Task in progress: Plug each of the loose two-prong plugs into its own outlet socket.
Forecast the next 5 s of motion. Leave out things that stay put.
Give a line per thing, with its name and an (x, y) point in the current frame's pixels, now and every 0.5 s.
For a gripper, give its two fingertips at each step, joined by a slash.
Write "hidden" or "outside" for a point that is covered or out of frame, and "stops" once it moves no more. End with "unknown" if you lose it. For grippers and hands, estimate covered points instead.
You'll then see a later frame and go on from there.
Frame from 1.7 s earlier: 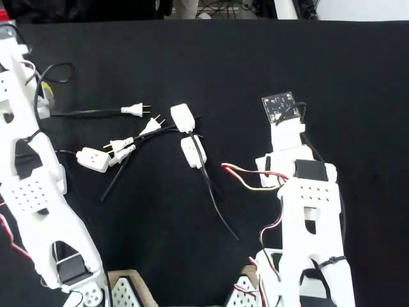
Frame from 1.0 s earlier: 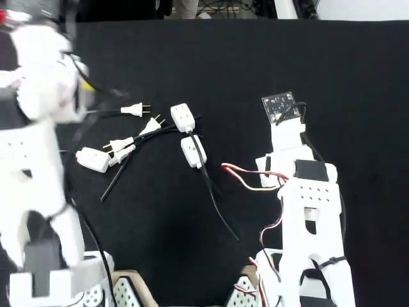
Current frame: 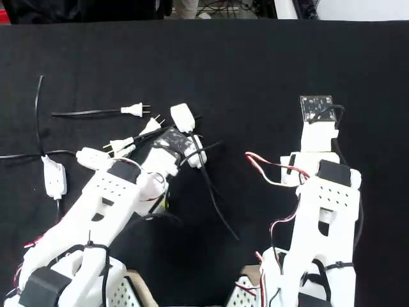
white outlet socket with black cord: (154, 200) (153, 200) (153, 201) (154, 204) (155, 207) (156, 212) (157, 212) (160, 215) hidden (171, 234) (171, 234)
left gripper: (165, 206)/(148, 194) (157, 198)/(141, 191) (154, 198)/(138, 193) (157, 211)/(142, 202) (162, 224)/(146, 211) (165, 224)/(148, 213) (159, 207)/(144, 202) (166, 220)/(149, 210) (175, 232)/(158, 220) (180, 242)/(165, 226) (175, 240)/(163, 224)

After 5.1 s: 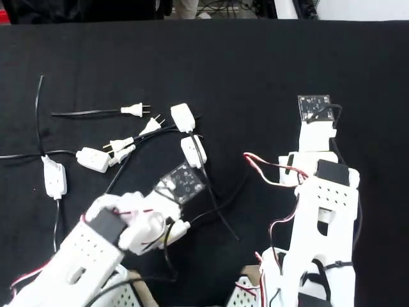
white outlet socket with black cord: (171, 234) (171, 234) (171, 234) hidden hidden hidden (158, 219) stops
left gripper: (174, 239)/(162, 223) (180, 248)/(162, 221) (175, 246)/(162, 223) (164, 226)/(153, 208) (162, 224)/(150, 206) (159, 221)/(147, 204) (153, 219)/(139, 202) (131, 214)/(112, 202) (109, 210)/(85, 202) (95, 208)/(69, 202) (95, 208)/(69, 202)
right gripper: (297, 174)/(305, 174) (297, 174)/(305, 174) (296, 174)/(305, 174) (296, 174)/(305, 174) (296, 174)/(305, 174) (296, 174)/(305, 174) (285, 169)/(295, 169) (232, 147)/(246, 145) (178, 124)/(197, 121) (143, 115)/(166, 111) (144, 123)/(167, 122)

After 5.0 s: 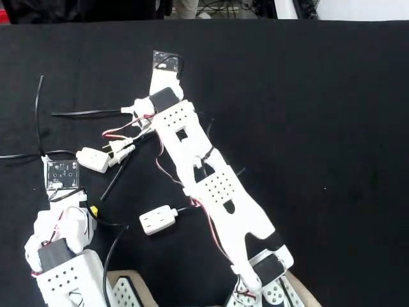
white outlet socket with black cord: (93, 159) (87, 169) stops
white two-prong plug with black cord: (134, 110) (122, 108) stops
white two-prong plug with black cord: (151, 127) (143, 123) (145, 122) (146, 122) hidden hidden hidden hidden (138, 122) (138, 122) hidden
white two-prong plug with black cord: (120, 145) (110, 156) (128, 150) (139, 146) (138, 146) (137, 148) (135, 151) (129, 151) (121, 138) stops
white two-prong plug with black cord: (122, 155) (123, 155) (136, 155) (143, 155) (143, 155) (141, 156) (140, 158) stops
right gripper: (144, 123)/(167, 122) (140, 125)/(160, 123) (165, 116)/(181, 113) (167, 116)/(182, 113) (132, 132)/(153, 130) (129, 138)/(148, 139) (129, 141)/(144, 143) (130, 136)/(144, 137) (137, 117)/(156, 116) (129, 132)/(149, 127) (120, 138)/(139, 131)

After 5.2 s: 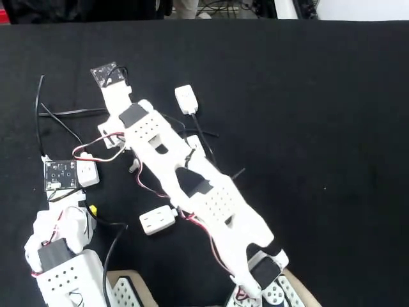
white two-prong plug with black cord: (121, 138) hidden hidden hidden hidden (261, 200) (256, 200) (252, 201) (247, 202) stops
right gripper: (116, 140)/(135, 132) (115, 141)/(129, 135) (120, 130)/(132, 125) (125, 116)/(136, 111) (222, 169)/(233, 163) (254, 198)/(265, 194) (249, 198)/(260, 193) (244, 198)/(255, 193) (238, 198)/(249, 192) stops

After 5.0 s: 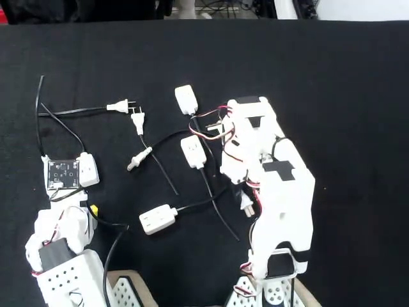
white two-prong plug with black cord: (246, 203) (250, 195) hidden (174, 145) (173, 146) (166, 163) (163, 171) (180, 168) (206, 159) hidden hidden
left gripper: (96, 207)/(70, 202) (96, 207)/(70, 202) (120, 200)/(93, 193) (133, 192)/(106, 183) (156, 194)/(129, 181) (160, 188)/(141, 179) (156, 185)/(141, 178) (157, 190)/(139, 181) (162, 213)/(145, 195) (170, 234)/(155, 208) (172, 227)/(156, 206)
right gripper: (238, 198)/(249, 193) (242, 189)/(253, 184) (208, 160)/(219, 156) (172, 152)/(182, 146) (167, 151)/(177, 144) (161, 171)/(171, 161) (158, 179)/(169, 169) (175, 175)/(185, 165) (220, 163)/(230, 157) (262, 162)/(273, 158) (284, 162)/(295, 160)

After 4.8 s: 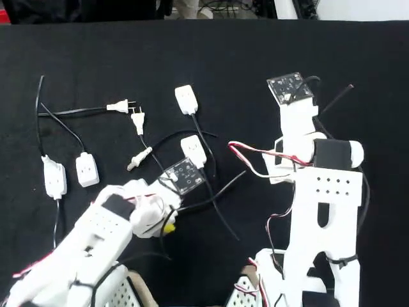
white outlet socket with black cord: (159, 219) (158, 214) (163, 203) (167, 192) (169, 185) stops
left gripper: (174, 229)/(157, 207) (169, 223)/(154, 205) (176, 208)/(158, 193) (183, 194)/(162, 182) (190, 185)/(163, 176) (149, 176)/(117, 174) (112, 199)/(80, 193) (104, 204)/(72, 197) (102, 203)/(70, 196) stops
right gripper: (284, 162)/(295, 160) (284, 162)/(295, 160) (284, 162)/(295, 159) (284, 161)/(295, 158) (277, 163)/(288, 160) (236, 183)/(246, 178) (183, 195)/(190, 186) (168, 196)/(174, 187) (162, 195)/(168, 186) stops

